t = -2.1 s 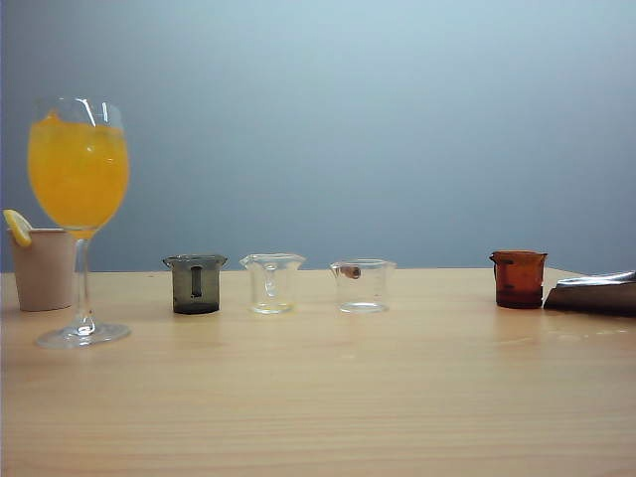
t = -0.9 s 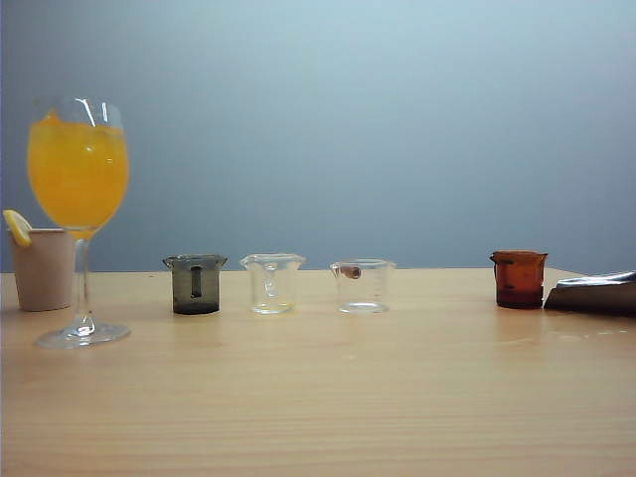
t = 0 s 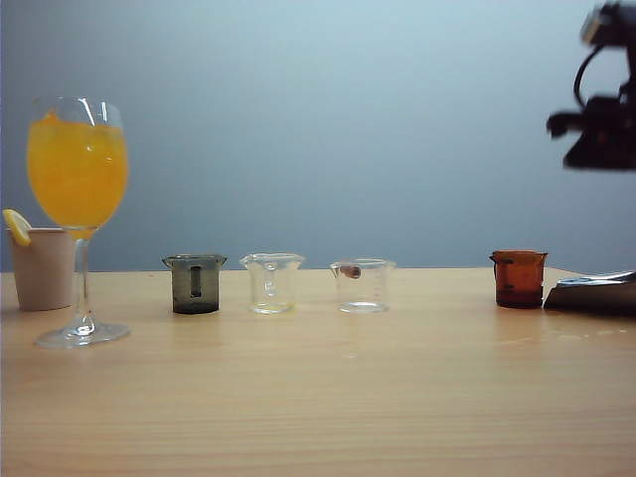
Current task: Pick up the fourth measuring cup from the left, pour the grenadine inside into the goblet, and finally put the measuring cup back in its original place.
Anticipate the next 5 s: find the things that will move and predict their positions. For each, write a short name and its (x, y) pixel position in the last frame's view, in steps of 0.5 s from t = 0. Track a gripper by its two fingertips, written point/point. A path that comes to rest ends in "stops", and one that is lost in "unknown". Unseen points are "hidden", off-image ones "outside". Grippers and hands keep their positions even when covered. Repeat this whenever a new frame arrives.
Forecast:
amber glass measuring cup: (519, 279) (519, 279) (519, 279) (519, 279) (519, 279) (519, 277) (515, 272) (503, 236) (463, 144) (349, 58) (270, 48)
robot's right gripper: (564, 164)/(567, 164) (550, 235)/(554, 235) (503, 254)/(571, 253) (502, 272)/(566, 272) (486, 276)/(546, 278) (480, 281)/(538, 283) (492, 279)/(524, 280) (475, 245)/(506, 246) (440, 139)/(470, 145) (314, 40)/(344, 52) (231, 37)/(264, 51)

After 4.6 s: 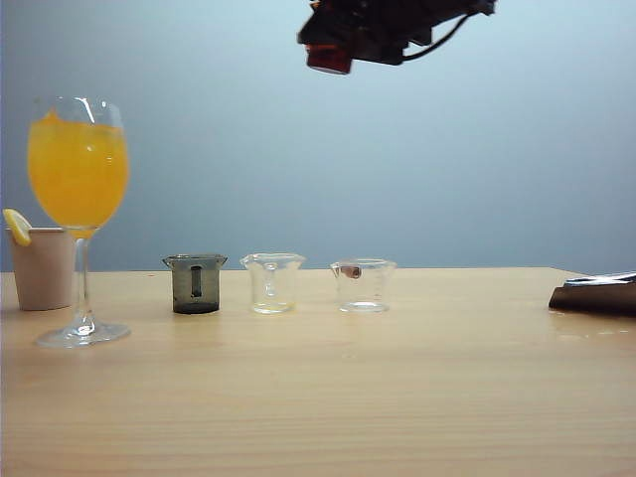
amber glass measuring cup: (332, 45) (259, 48) (189, 53) (147, 65) (135, 65) (133, 63) (125, 64) (109, 67) (102, 65) (98, 58) (96, 53)
robot's right gripper: (304, 35)/(334, 47) (217, 36)/(250, 51) (152, 39)/(188, 51) (111, 56)/(149, 64) (97, 55)/(137, 60) (99, 57)/(137, 54) (83, 62)/(122, 55) (77, 76)/(111, 61) (78, 80)/(106, 55) (81, 83)/(101, 49) (85, 71)/(97, 31)

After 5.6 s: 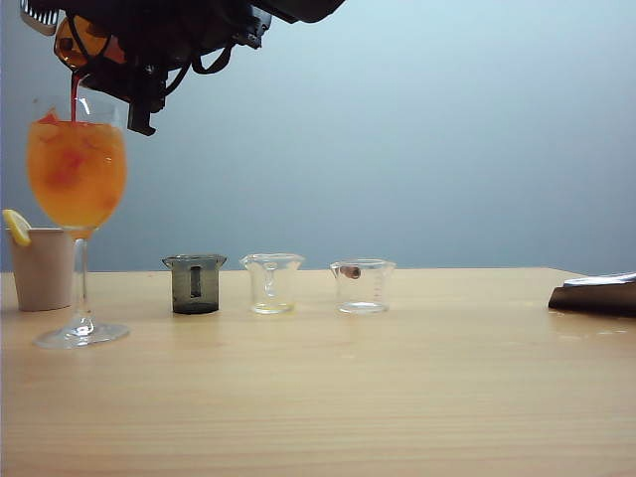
amber glass measuring cup: (92, 48) (90, 49) (89, 51) (93, 55) (97, 59) stops
robot's right gripper: (84, 72)/(92, 28) (78, 77)/(80, 31) stops

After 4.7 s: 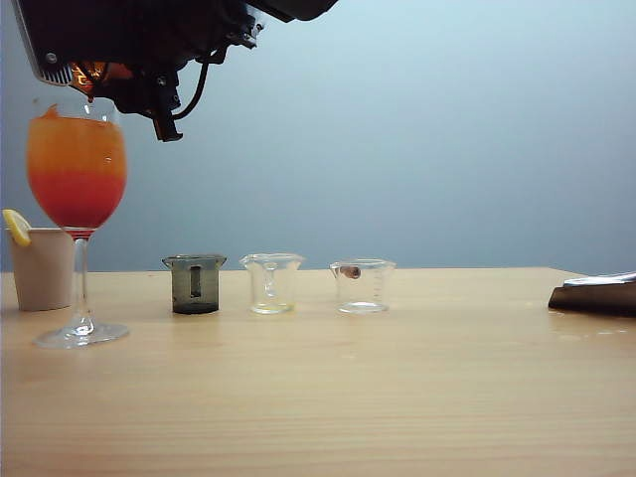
amber glass measuring cup: (100, 63) (100, 63) (97, 60) (135, 26) (159, 5) (379, 28) (420, 102) (461, 191) (464, 258) (452, 274) (441, 277)
robot's right gripper: (90, 82)/(78, 32) (90, 82)/(78, 32) (89, 82)/(79, 33) (82, 53)/(105, 20) outside (333, 2)/(364, 4) (393, 97)/(425, 96) (437, 195)/(471, 193) (432, 265)/(466, 261) (422, 273)/(455, 269) (409, 280)/(463, 276)

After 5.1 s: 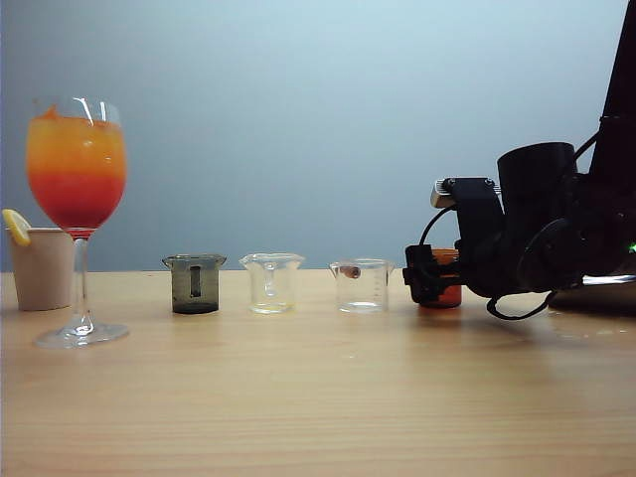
amber glass measuring cup: (439, 278) (442, 280) (451, 279) (453, 279) (452, 265) (452, 271) (455, 283) stops
robot's right gripper: (408, 280)/(464, 277) (406, 283)/(465, 282) (415, 283)/(476, 281) (428, 282)/(469, 281) (418, 277)/(480, 276) (417, 276)/(479, 275) (418, 294)/(479, 293) (422, 283)/(485, 283) (463, 227)/(510, 231) (545, 52)/(549, 53) outside

